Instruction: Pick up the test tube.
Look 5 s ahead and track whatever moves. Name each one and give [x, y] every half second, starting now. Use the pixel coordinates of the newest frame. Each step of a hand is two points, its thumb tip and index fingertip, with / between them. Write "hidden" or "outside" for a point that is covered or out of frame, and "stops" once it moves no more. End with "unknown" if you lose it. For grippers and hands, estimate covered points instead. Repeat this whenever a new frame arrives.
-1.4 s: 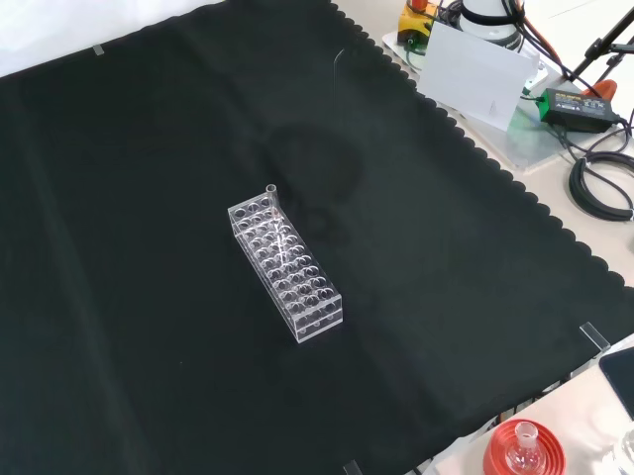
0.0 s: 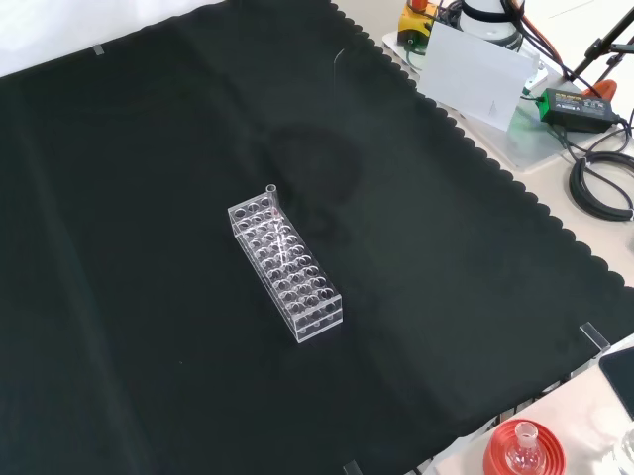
white five-fingered robot hand: outside outside outside outside outside outside [312, 59]/[232, 53] [316, 90]/[238, 89] [324, 125]/[249, 130] [326, 152]/[256, 161] [322, 180]/[256, 190]

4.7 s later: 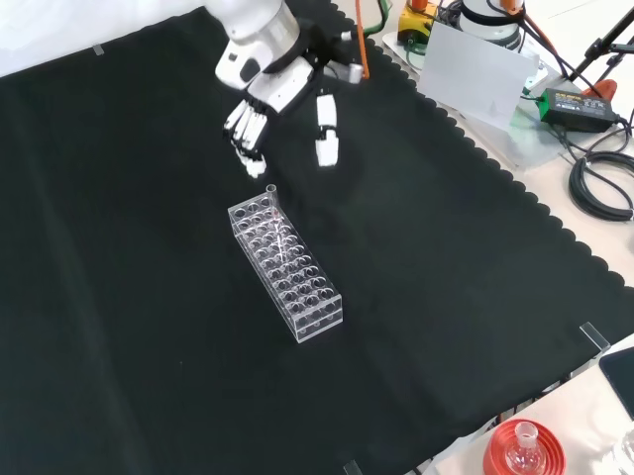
glass test tube: [276, 218] [276, 218] [276, 218] [276, 218] [278, 218] [278, 218] [276, 218] [273, 217] [272, 215] [269, 206] [262, 187]
white five-fingered robot hand: [327, 162]/[259, 173] [318, 191]/[254, 202] [307, 190]/[254, 198] [309, 192]/[261, 198] [306, 199]/[266, 203] [290, 199]/[268, 201] [284, 200]/[266, 202] [281, 198]/[263, 200] [281, 195]/[262, 198] [278, 186]/[260, 188] [274, 168]/[255, 170]

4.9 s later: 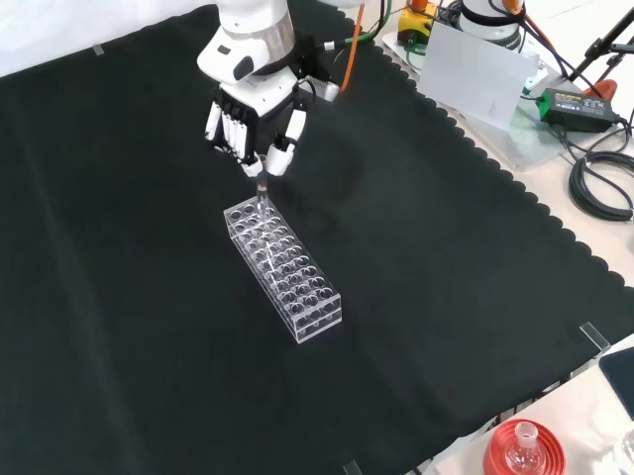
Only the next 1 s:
glass test tube: [263, 190] [258, 175] [248, 138]
white five-fingered robot hand: [274, 171]/[256, 173] [271, 154]/[253, 156] [262, 113]/[242, 113]

